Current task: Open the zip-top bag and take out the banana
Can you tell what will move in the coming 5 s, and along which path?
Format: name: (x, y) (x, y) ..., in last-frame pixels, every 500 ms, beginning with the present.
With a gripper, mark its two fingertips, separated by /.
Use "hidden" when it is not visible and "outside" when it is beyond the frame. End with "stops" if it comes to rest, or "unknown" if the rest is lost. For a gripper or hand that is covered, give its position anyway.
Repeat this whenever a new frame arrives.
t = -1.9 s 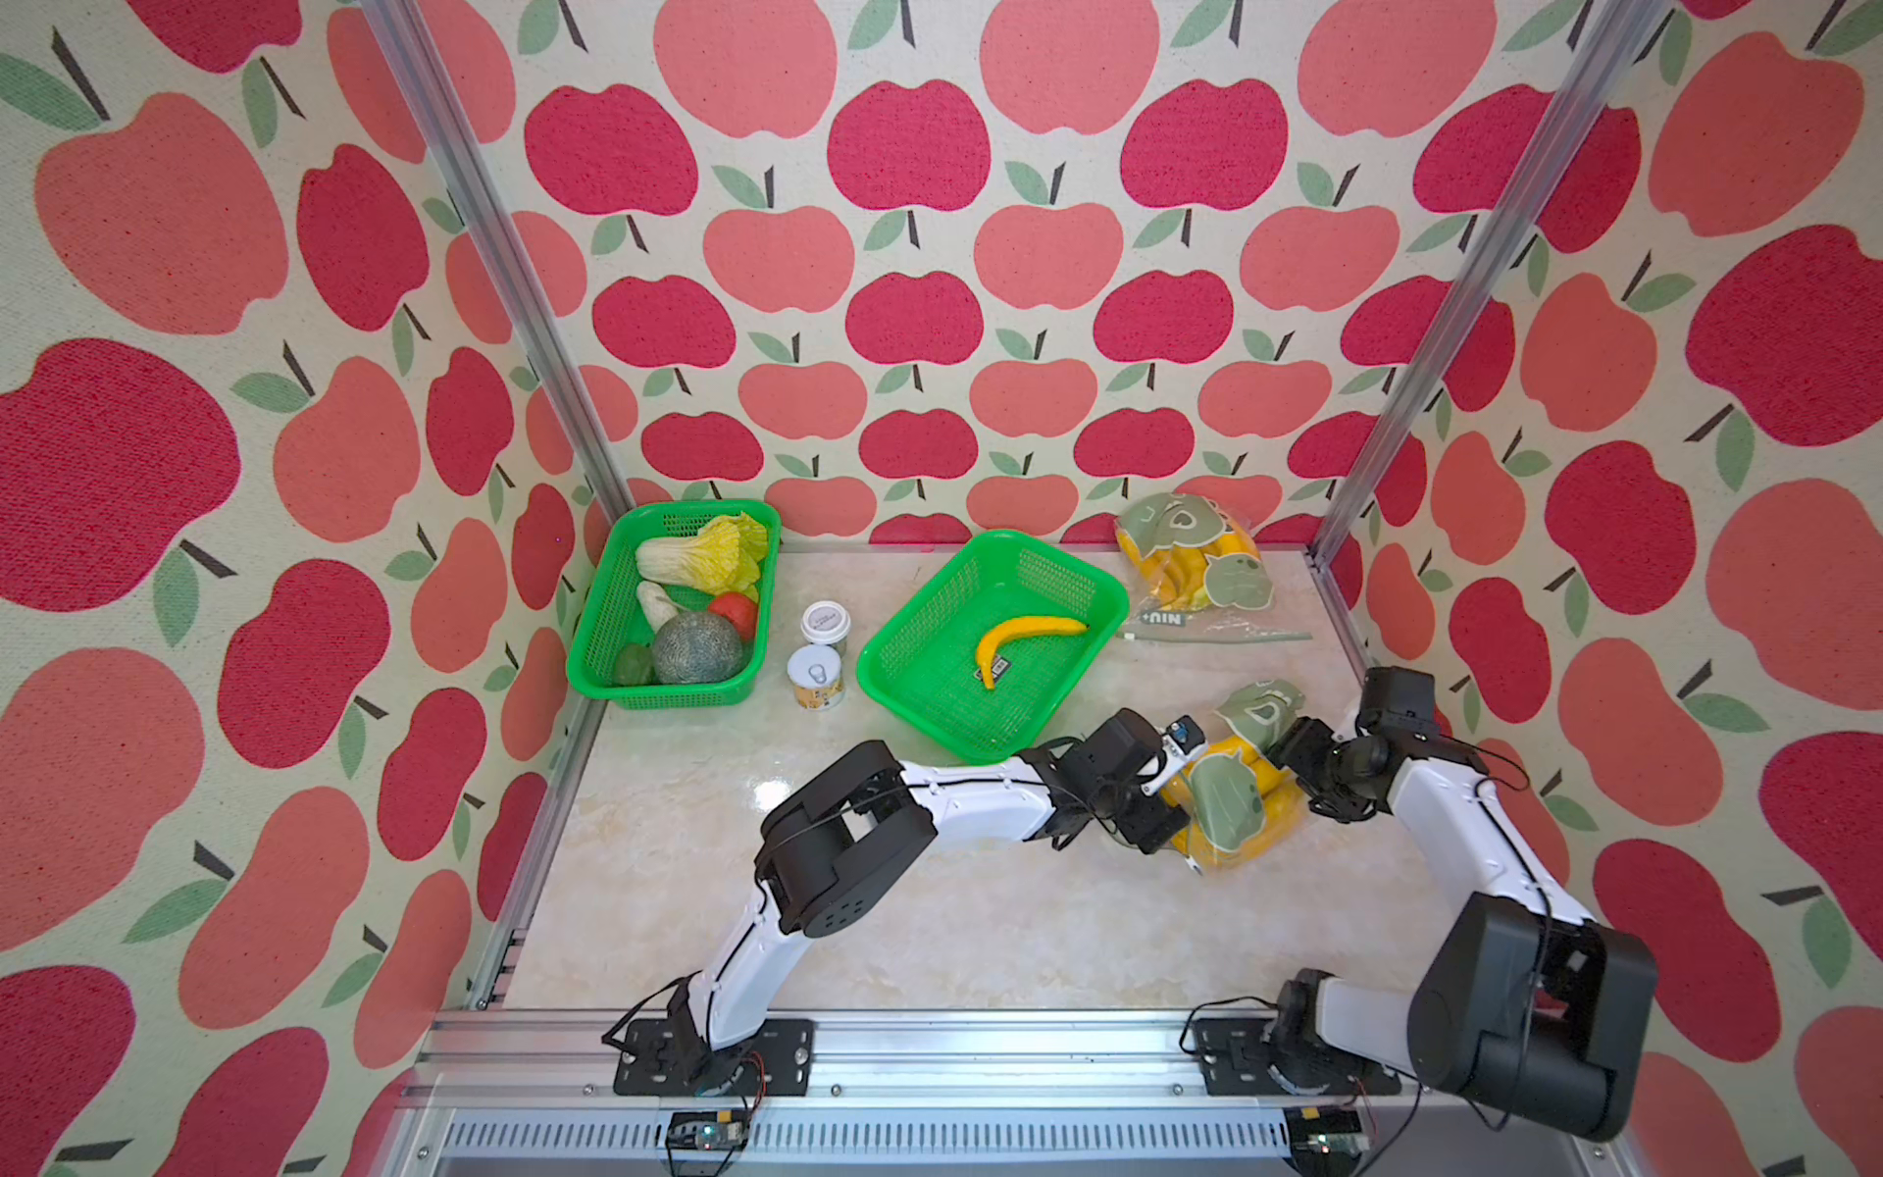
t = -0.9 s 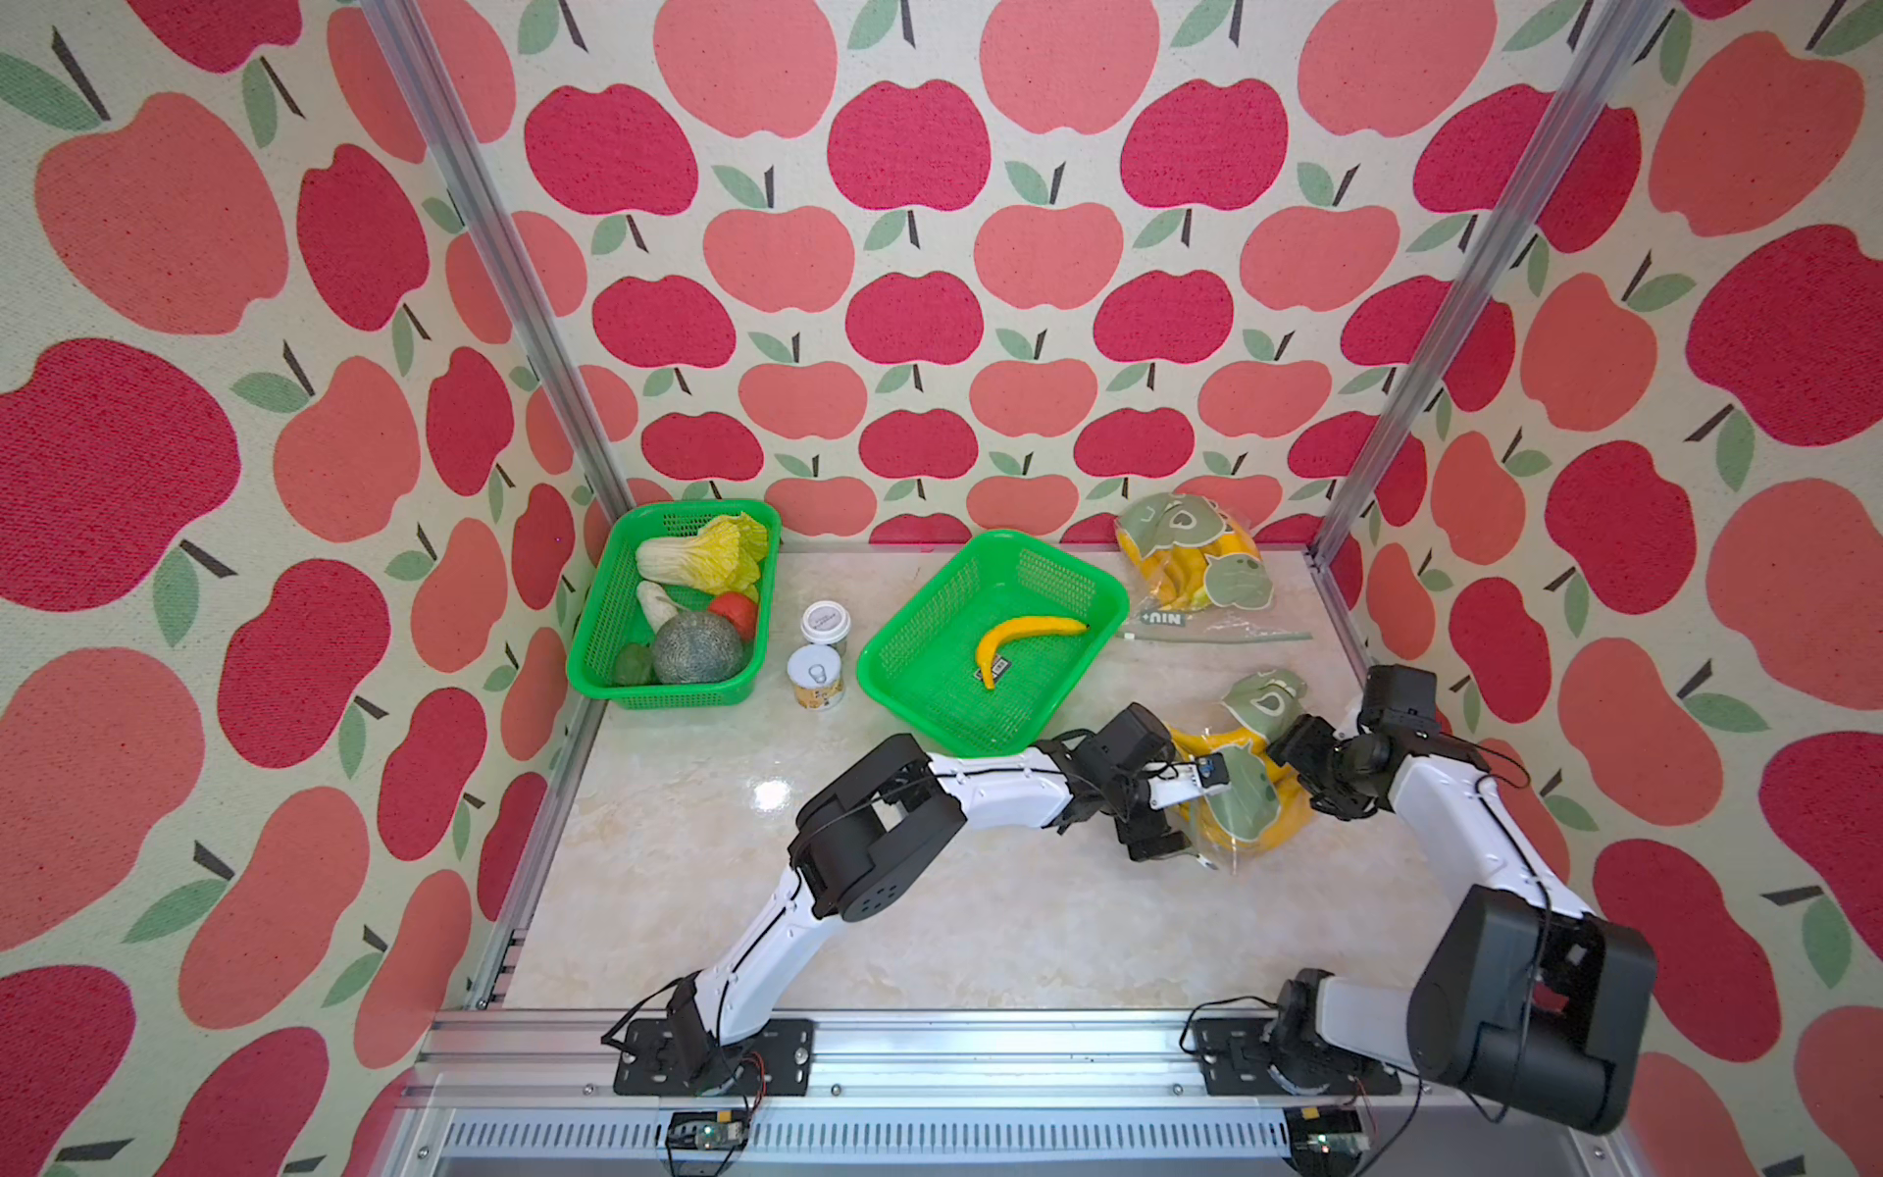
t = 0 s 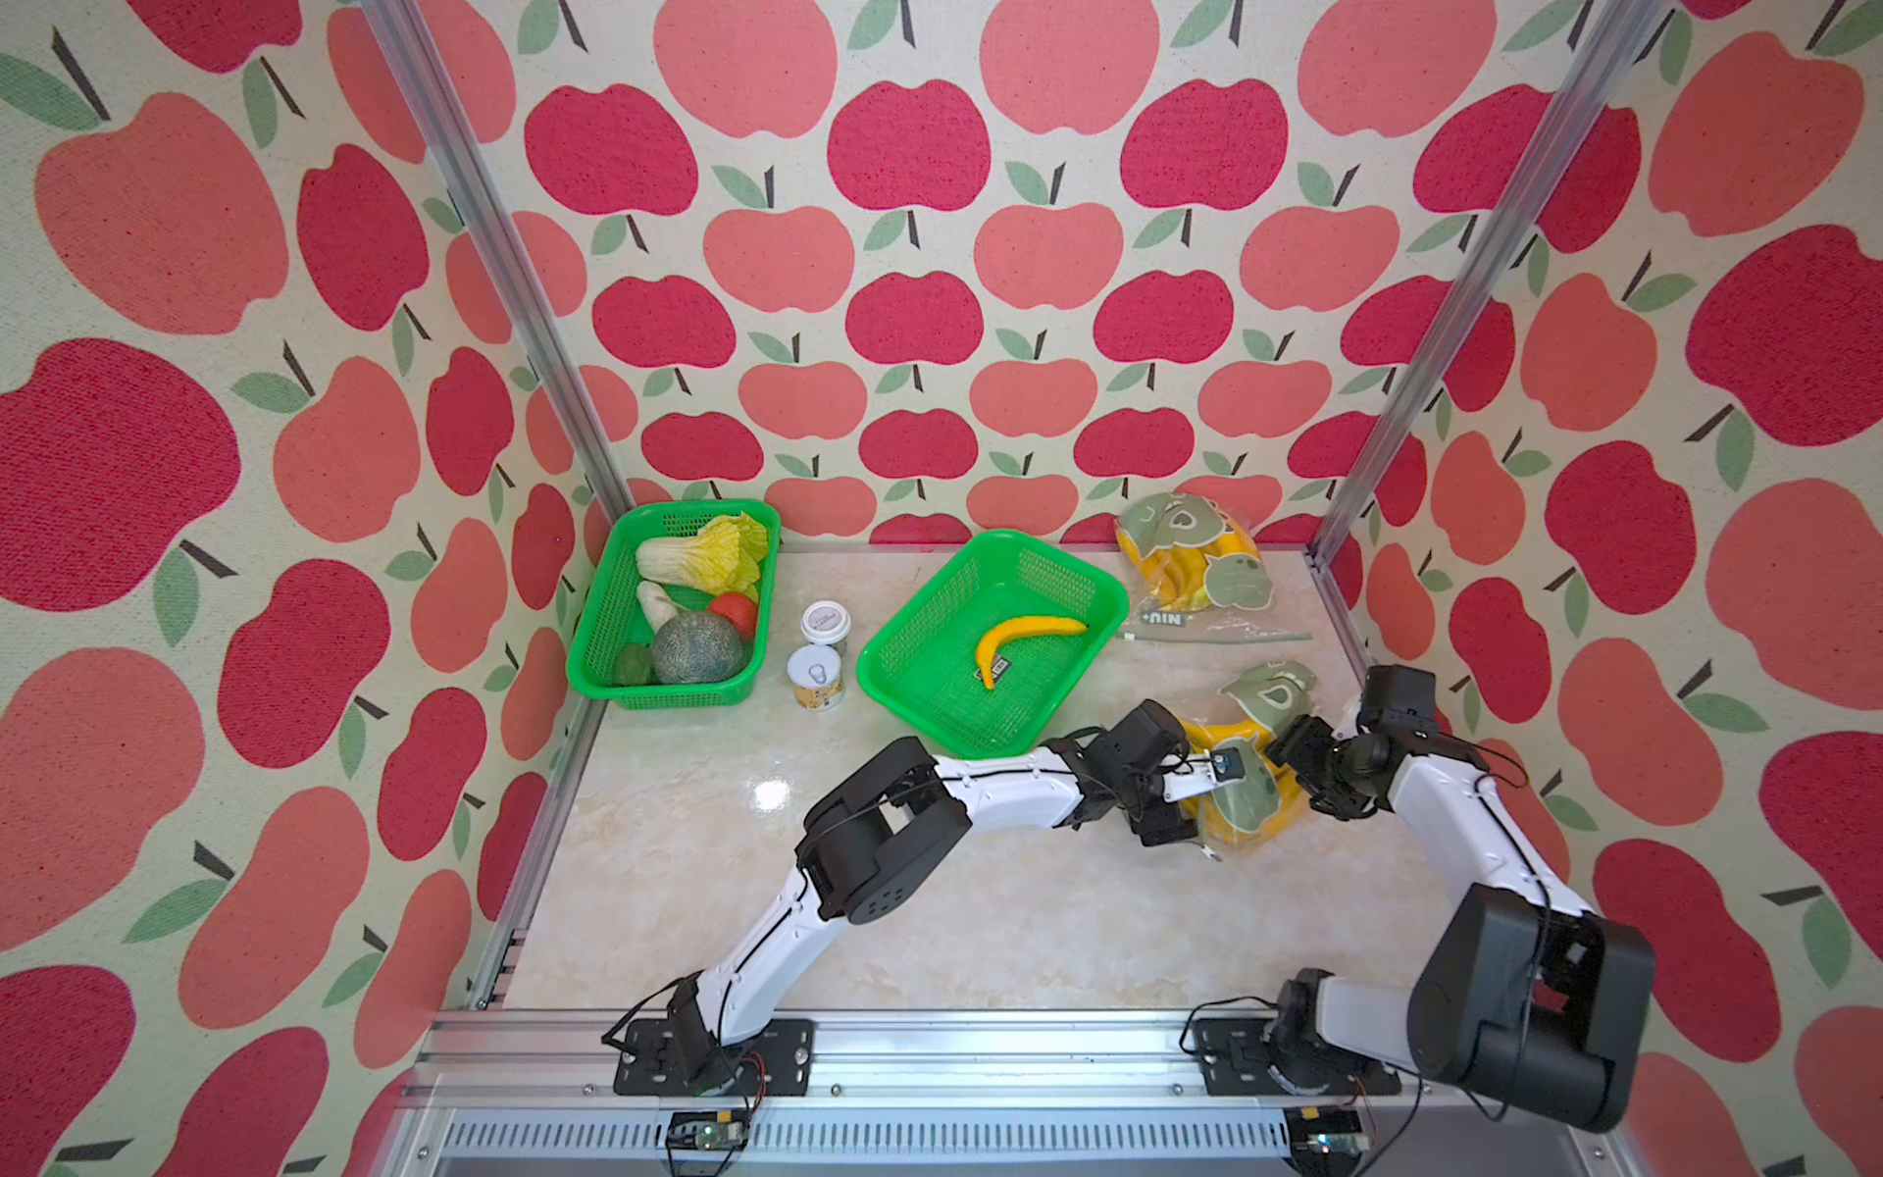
clear zip-top bag with green print: (1244, 765) (1245, 765) (1247, 762) (1232, 762) (1213, 762) (1196, 763) (1190, 765) (1198, 758) (1212, 747) (1213, 732) (1215, 728)
small yellow banana bunch: (1256, 800) (1256, 800) (1256, 800) (1246, 795) (1234, 788) (1223, 784) (1219, 790) (1223, 799) (1226, 838) (1191, 841) (1149, 798)
large yellow banana bunch: (1233, 762) (1233, 762) (1236, 759) (1219, 756) (1199, 753) (1181, 751) (1175, 753) (1183, 751) (1190, 753) (1202, 735) (1208, 731)
robot's left gripper: (1184, 765)/(1199, 827) (1184, 791)/(1190, 829) (1182, 774)/(1189, 825) (1164, 810)/(1166, 832) (1168, 817)/(1171, 837) (1154, 836)/(1156, 853) (1159, 843)/(1162, 857) (1155, 840)/(1157, 853) (1146, 880)/(1148, 893) (1119, 903)/(1123, 917) (1080, 890)/(1085, 905)
robot's right gripper: (1267, 749)/(1306, 783) (1267, 749)/(1306, 784) (1267, 749)/(1306, 783) (1267, 748)/(1306, 783) (1267, 747)/(1308, 783) (1271, 730)/(1301, 775) (1246, 727)/(1264, 759) (1270, 720)/(1271, 721) (1300, 710)/(1300, 711) (1315, 705)/(1316, 706) (1315, 707)/(1316, 708)

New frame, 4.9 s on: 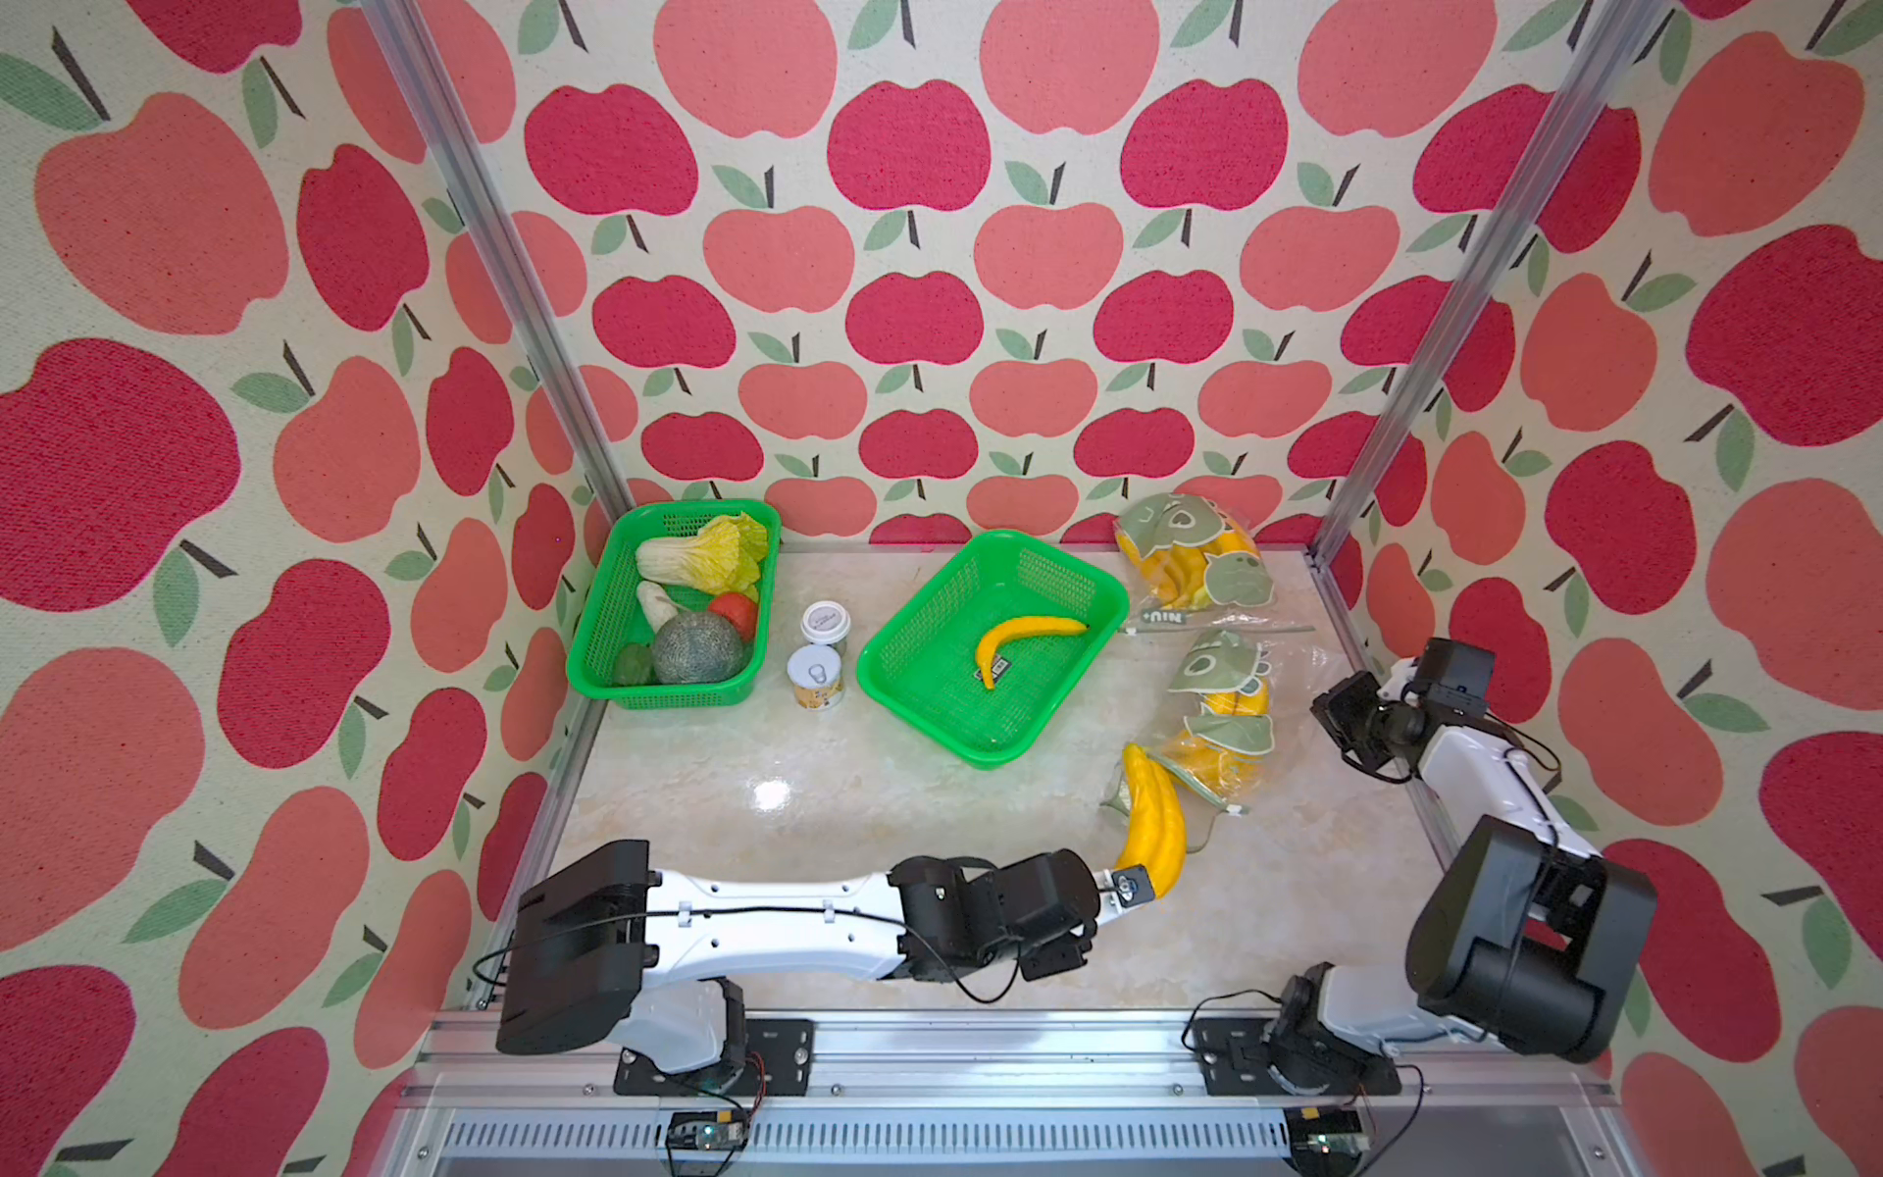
small yellow banana bunch: (1153, 818) (1124, 665) (1051, 623) (1012, 602) (1015, 624) stops
robot's left gripper: (1081, 897)/(1086, 911) (1063, 757)/(1069, 770) (1016, 661)/(1023, 668) (998, 663)/(1007, 671) (980, 657)/(1015, 689) (1035, 742)/(1079, 792) (1111, 813)/(1146, 874) (1149, 748)/(1185, 816) (1165, 732)/(1183, 775) (1166, 746)/(1183, 791) (1184, 739)/(1198, 782)

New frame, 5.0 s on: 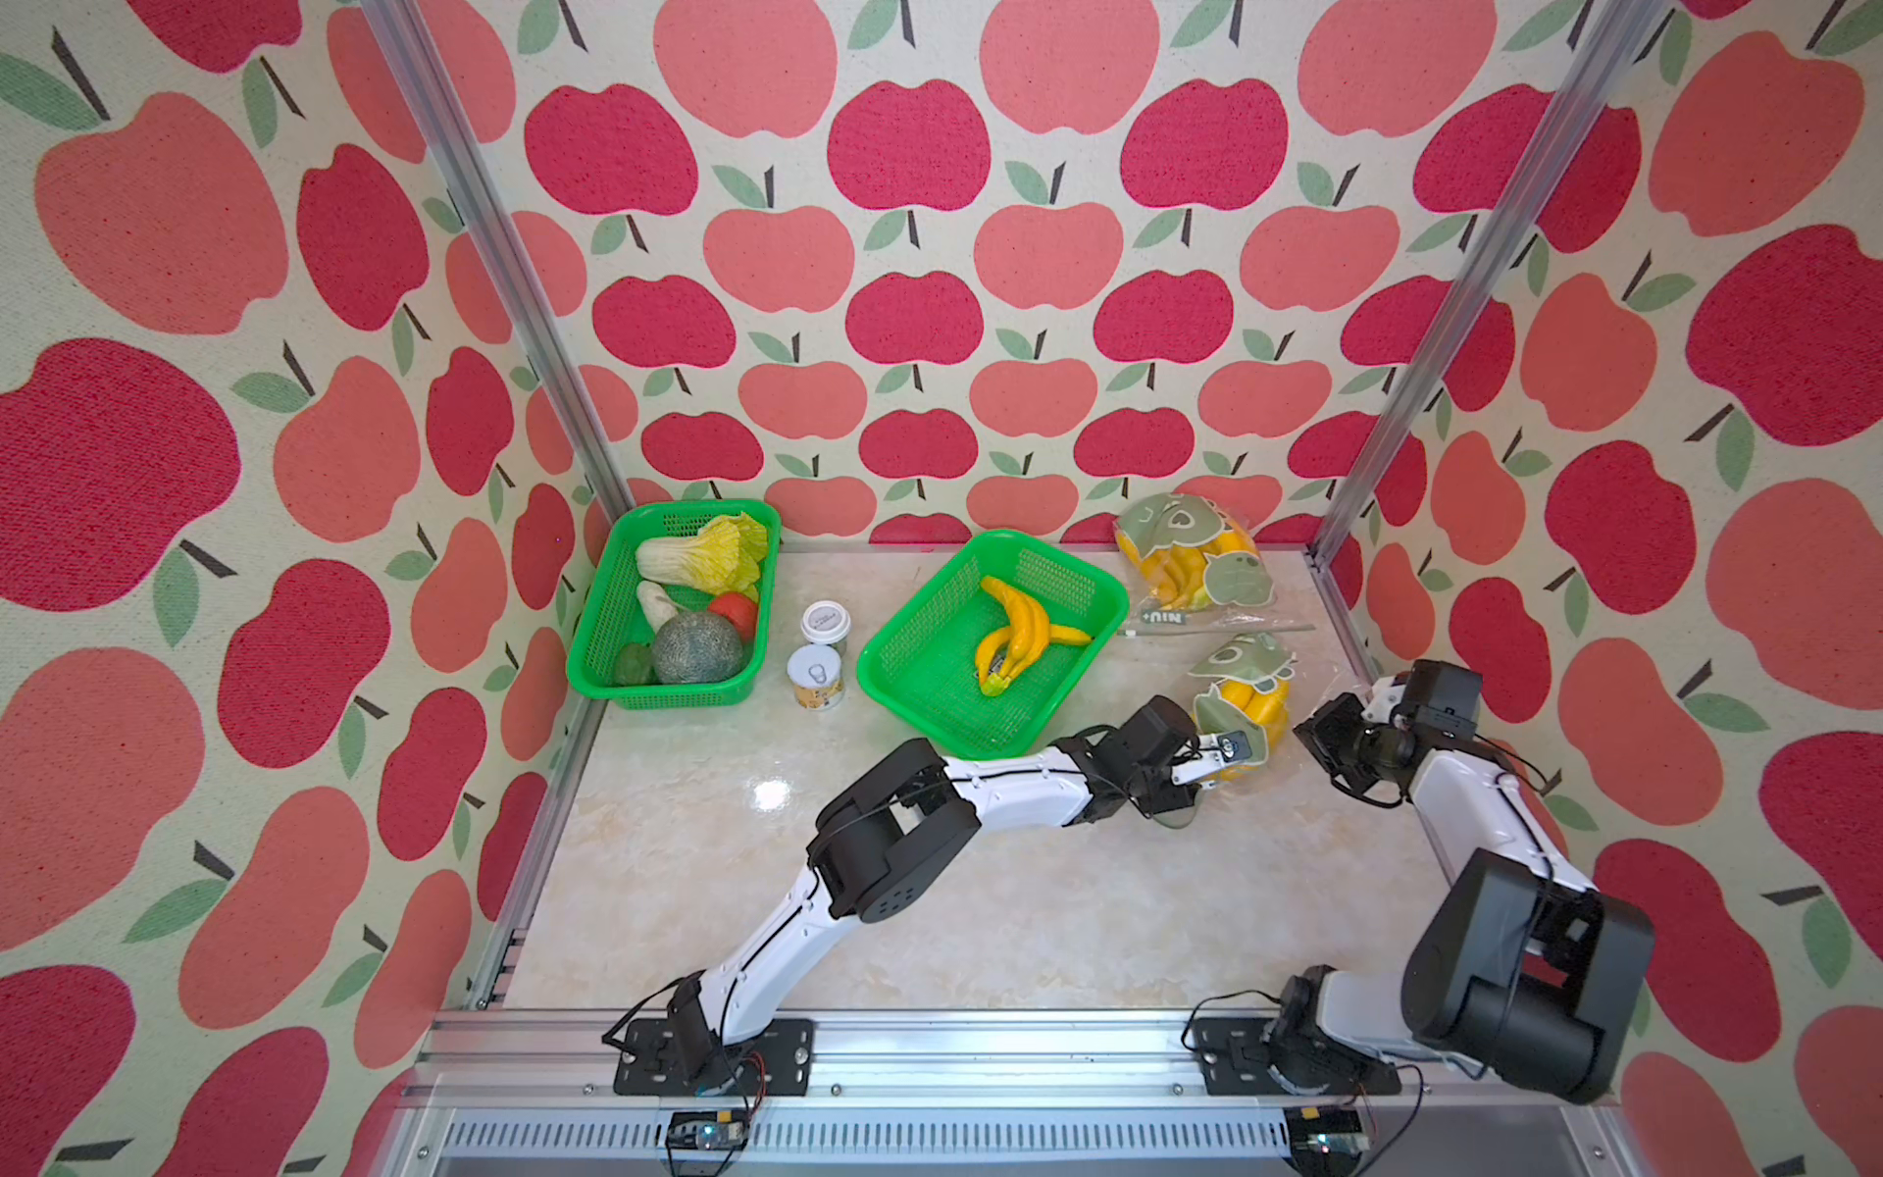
clear zip-top bag with green print: (1233, 721) (1233, 727) (1230, 736) (1227, 733) (1227, 735) (1229, 743) (1217, 737) (1215, 736) (1225, 759) stops
large yellow banana bunch: (1239, 724) (1237, 724) (1233, 724) (1228, 724) (1222, 726) (1219, 729) (1203, 722) (1200, 723) (1226, 750) stops
robot's left gripper: (1183, 738)/(1198, 784) (1193, 765)/(1201, 799) (1179, 758)/(1195, 807) (1144, 765)/(1160, 806) (1135, 761)/(1155, 801) (1130, 767)/(1149, 798) (1126, 763)/(1142, 788) (1124, 756)/(1142, 782) (1112, 747)/(1144, 791) (1116, 748)/(1147, 793) (1129, 761)/(1159, 809)
robot's right gripper: (1296, 727)/(1299, 731) (1295, 729)/(1297, 733) (1295, 729)/(1298, 734) (1288, 723)/(1299, 739) (1265, 700)/(1304, 737) (1221, 656)/(1264, 679) (1194, 657)/(1214, 663) (1169, 650)/(1194, 657) (1162, 710)/(1187, 717) (1201, 659)/(1248, 677) (1258, 668)/(1314, 696)

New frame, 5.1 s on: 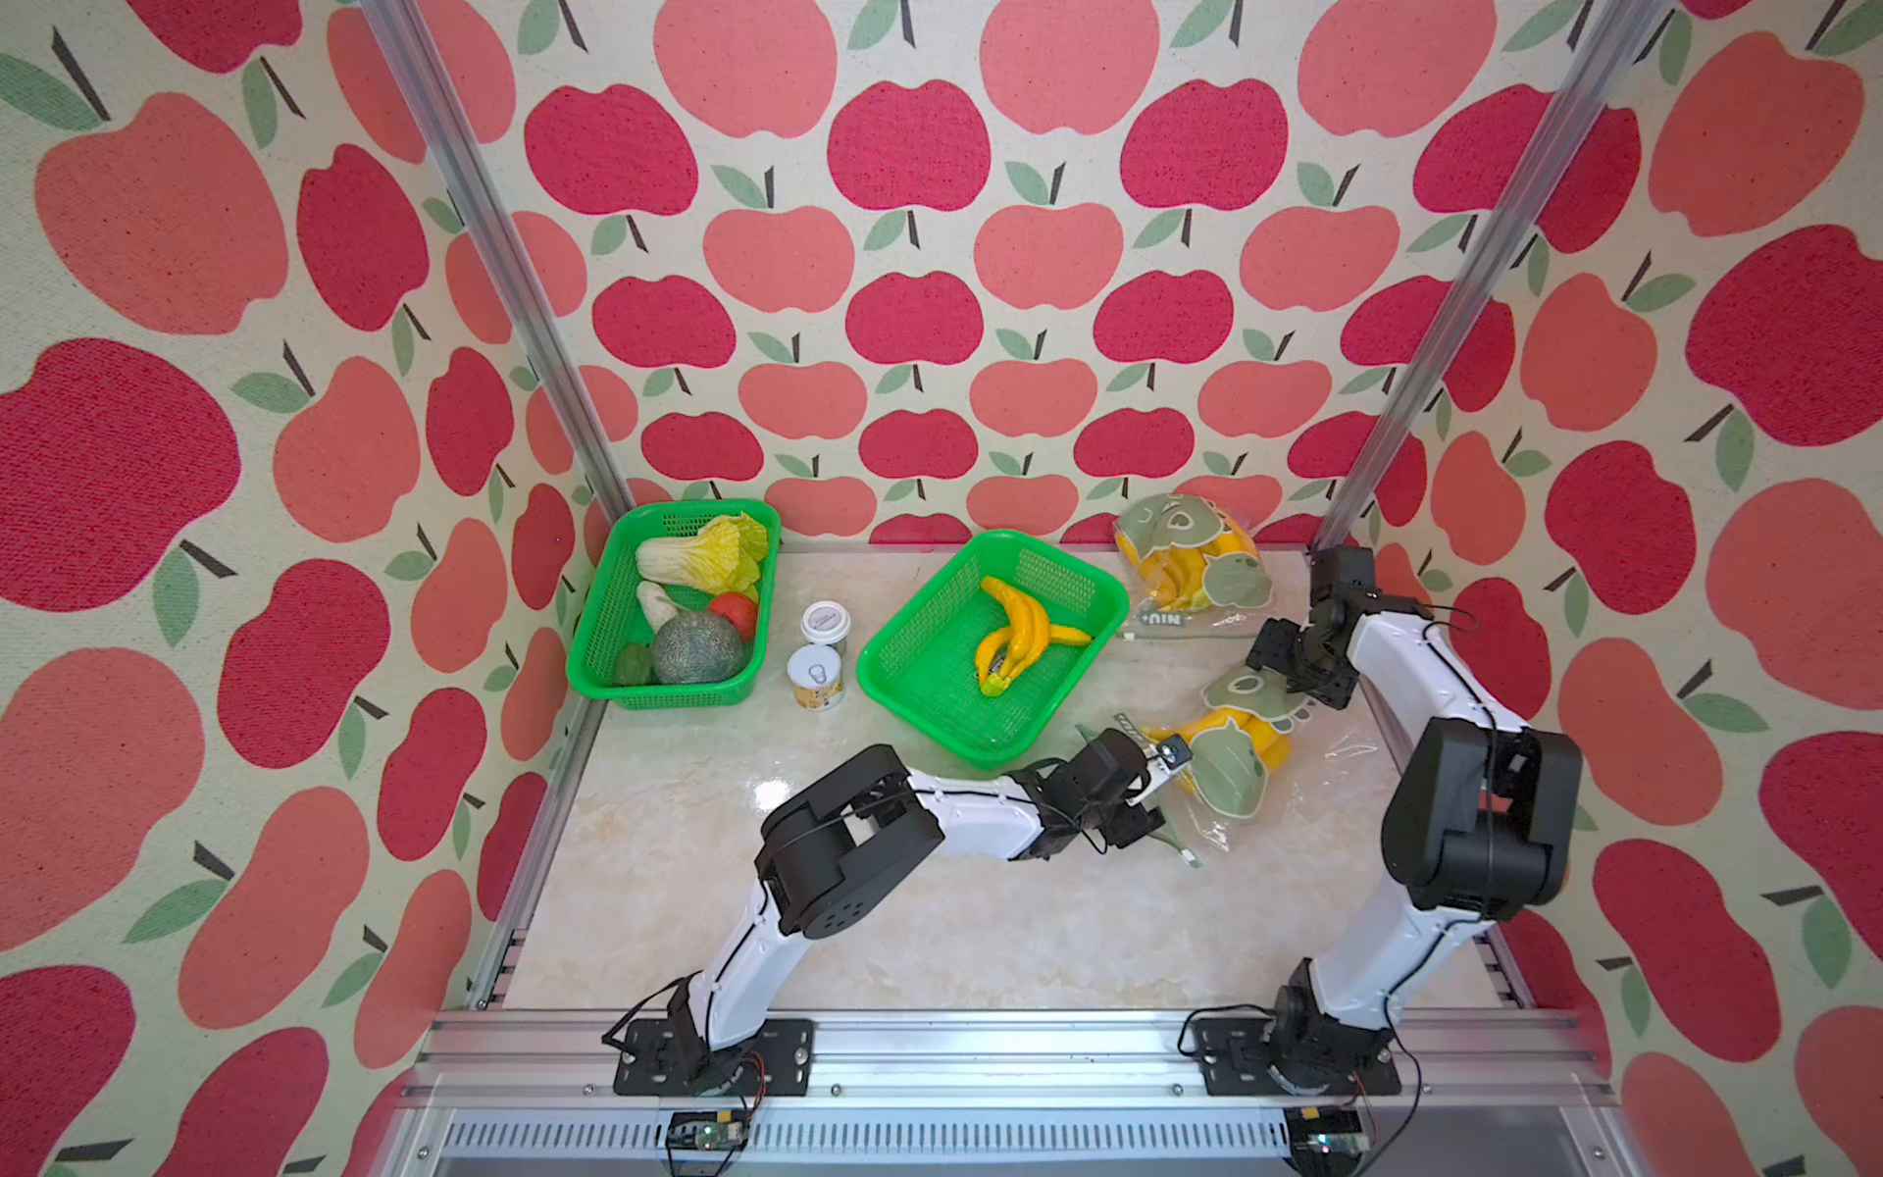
clear zip-top bag with green print: (1233, 759) (1232, 754) (1230, 756) (1228, 755) (1217, 747) (1206, 739) (1204, 736) (1203, 737) (1203, 738) (1195, 739) (1169, 736)
large yellow banana bunch: (1224, 750) (1226, 744) (1224, 744) (1224, 745) (1222, 748) (1221, 750) (1206, 760) (1199, 762) (1195, 762) (1180, 762) (1159, 760)
robot's left gripper: (1129, 761)/(1159, 809) (1122, 752)/(1160, 811) (1111, 754)/(1153, 816) (1113, 755)/(1155, 817) (1114, 756)/(1156, 819) (1120, 756)/(1158, 821) (1134, 740)/(1157, 810) (1144, 769)/(1151, 808) (1148, 807)/(1151, 820) (1133, 828)/(1137, 841) (1123, 830)/(1128, 842)
robot's right gripper: (1256, 662)/(1311, 689) (1246, 655)/(1257, 658) (1267, 642)/(1304, 656) (1237, 651)/(1281, 670) (1251, 653)/(1252, 653) (1233, 636)/(1234, 637) (1211, 655)/(1212, 655) (1201, 655)/(1202, 656) (1224, 660)/(1225, 660) (1254, 664)/(1255, 664) (1238, 652)/(1239, 652)

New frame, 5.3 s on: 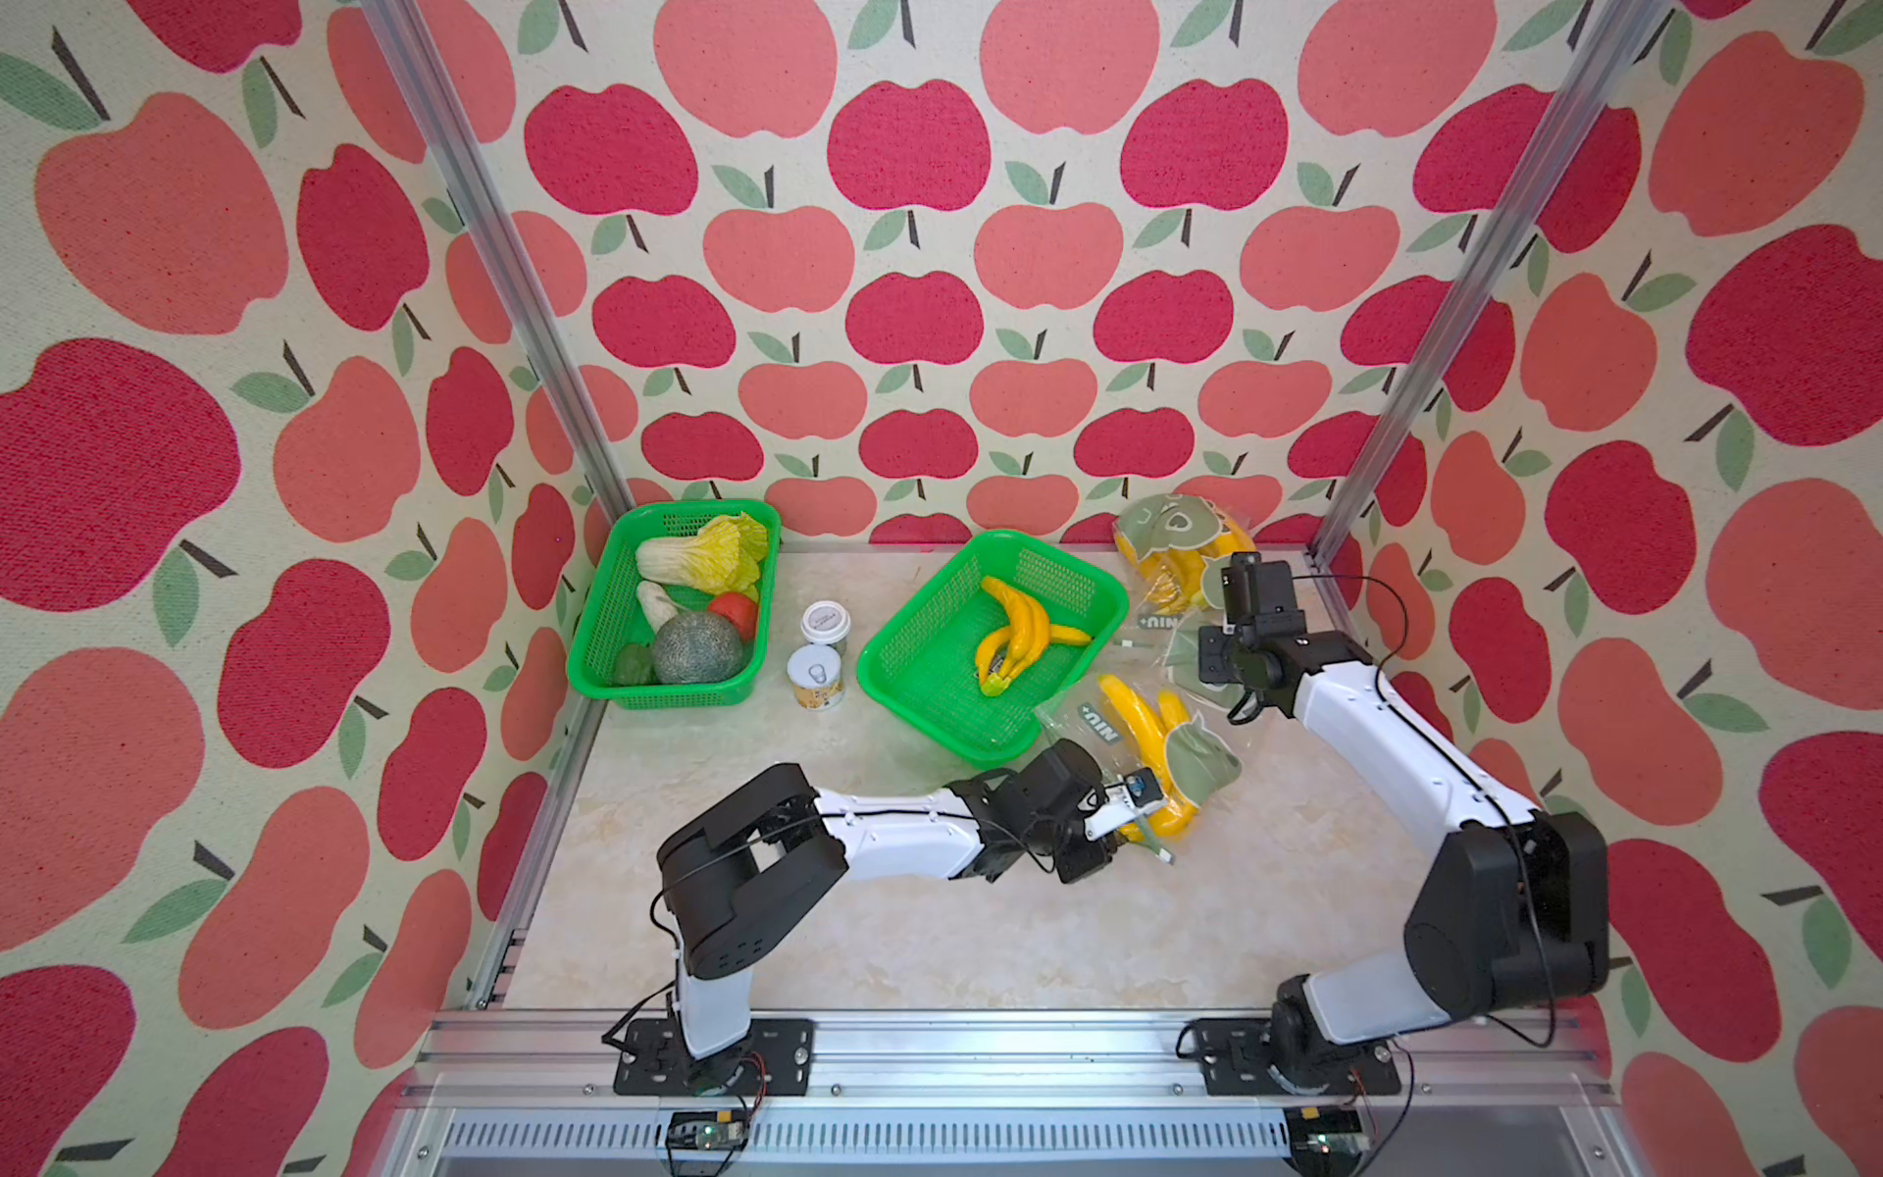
clear zip-top bag with green print: (1162, 733) (1152, 733) (1150, 733) (1155, 733) (1169, 734) (1185, 736) (1200, 738) (1199, 744) (1193, 751) (1194, 757) (1224, 760)
small yellow banana bunch: (1015, 624) (1015, 624) (1015, 624) (1015, 624) (1015, 624) (1015, 624) (1015, 624) (1011, 629) (1005, 636) (997, 643) (983, 651)
large yellow banana bunch: (1153, 756) (1139, 761) (1136, 764) (1140, 767) (1141, 795) (1140, 830) (1139, 864) (1111, 787) (1078, 682) (1049, 598) (1041, 603)
robot's left gripper: (1115, 826)/(1120, 838) (1107, 830)/(1113, 841) (1113, 832)/(1119, 843) (1120, 836)/(1126, 847) (1116, 839)/(1123, 850) (1096, 871)/(1101, 885) (1085, 941)/(1088, 958) (1025, 792)/(1031, 806) (1025, 641)/(1033, 649) (1023, 652)/(1031, 662) (1004, 640)/(1031, 667)
robot's right gripper: (1233, 648)/(1234, 648) (1251, 691)/(1298, 723) (1220, 725)/(1243, 766) (1211, 728)/(1212, 729) (1241, 709)/(1242, 709) (1261, 710)/(1262, 711) (1276, 716)/(1277, 717) (1280, 718)/(1281, 719) (1275, 734)/(1276, 735) stops

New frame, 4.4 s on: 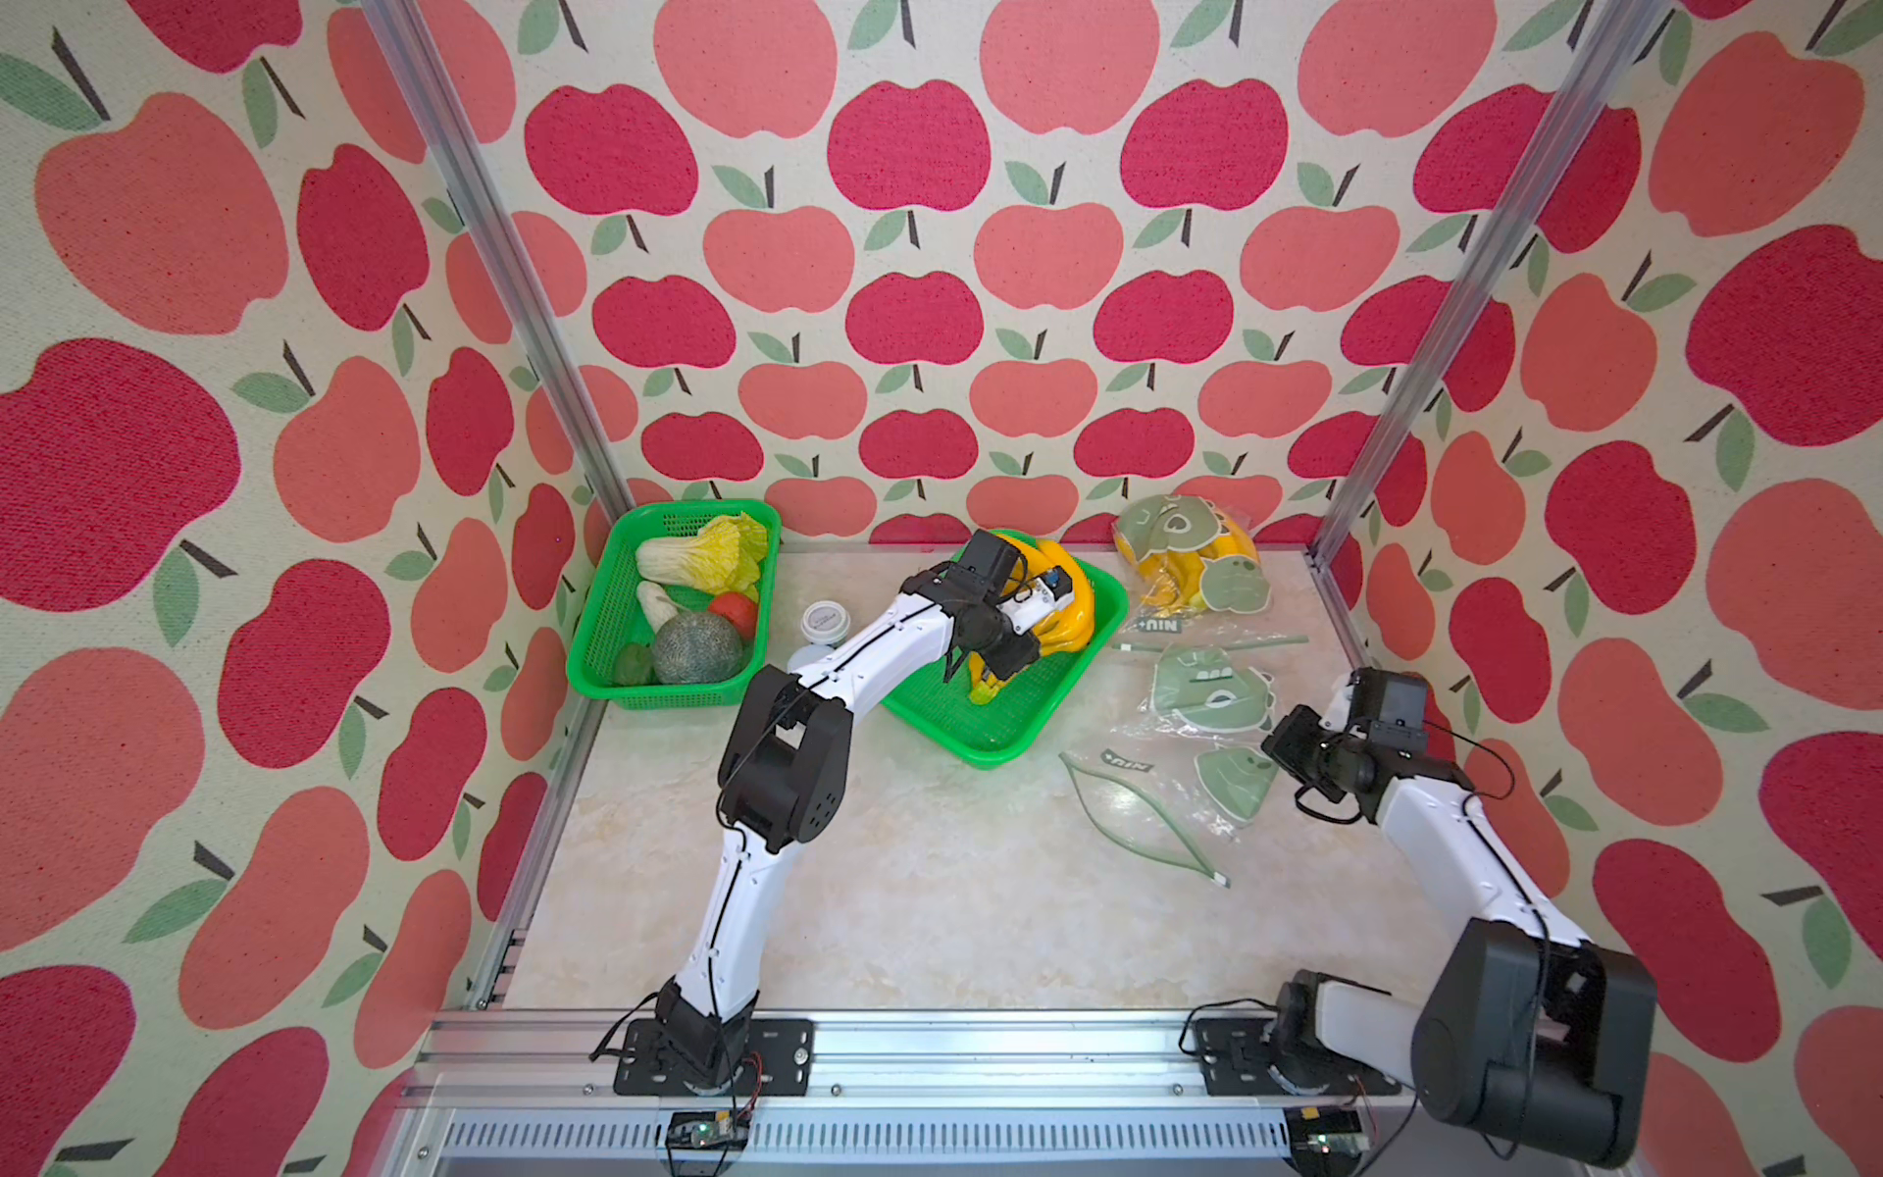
clear zip-top bag with green print: (1189, 756) (1218, 759) (1254, 764) (1280, 776) (1276, 782) (1263, 767) (1266, 776) (1270, 785) (1283, 787) (1303, 786) (1303, 786)
clear zip-top bag with green print: (1197, 571) (1197, 571) (1197, 571) (1197, 571) (1197, 571) (1198, 580) (1203, 624) (1207, 668) (1207, 711) (1203, 753) (1203, 750)
robot's left gripper: (1028, 649)/(1034, 657) (1009, 645)/(1033, 671) (958, 599)/(1014, 635) (871, 643)/(937, 655) (880, 649)/(945, 658) (916, 657)/(981, 675) (942, 667)/(1007, 692) (972, 700)/(1038, 734) (1017, 749)/(1071, 781) (1083, 786)/(1134, 812) (1120, 817)/(1131, 822)
robot's right gripper: (1271, 739)/(1272, 740) (1271, 742)/(1272, 743) (1348, 754)/(1349, 755) (1349, 701)/(1397, 739) (1243, 641)/(1282, 675) (1226, 618)/(1244, 642) (1240, 595)/(1240, 596) (1255, 624)/(1256, 625) (1224, 796)/(1225, 797) (1223, 840)/(1224, 841) (1231, 832)/(1233, 834)

